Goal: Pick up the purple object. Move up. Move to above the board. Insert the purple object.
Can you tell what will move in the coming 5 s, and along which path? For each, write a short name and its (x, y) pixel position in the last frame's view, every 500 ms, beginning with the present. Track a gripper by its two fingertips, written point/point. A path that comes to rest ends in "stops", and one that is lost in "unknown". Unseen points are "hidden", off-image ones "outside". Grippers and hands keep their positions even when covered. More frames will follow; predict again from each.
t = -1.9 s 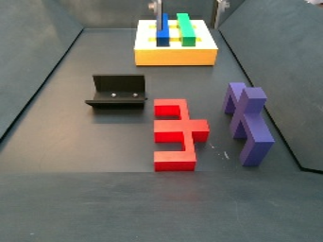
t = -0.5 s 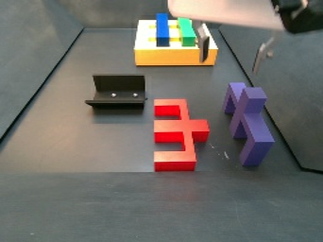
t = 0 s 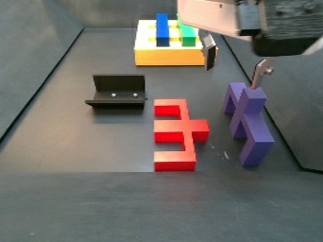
purple three-pronged block: (247, 122) (247, 122) (247, 122) (247, 122) (247, 122) (247, 121) (245, 118) (243, 116) (243, 114) (254, 82) (258, 31)
gripper: (209, 67)/(252, 84) (219, 69)/(250, 91) (236, 78)/(258, 105) (239, 83)/(257, 111) (238, 84)/(255, 112) (242, 91)/(249, 103) (241, 87)/(247, 100) (240, 83)/(247, 95) (239, 81)/(245, 93) (251, 43)/(260, 54) outside

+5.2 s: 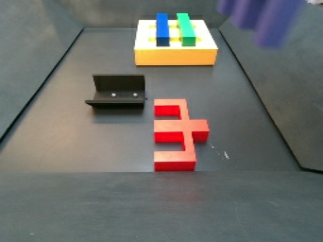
purple three-pronged block: (260, 11) (229, 1) hidden hidden hidden hidden (175, 1) (174, 3) (174, 5) (174, 8) (174, 11)

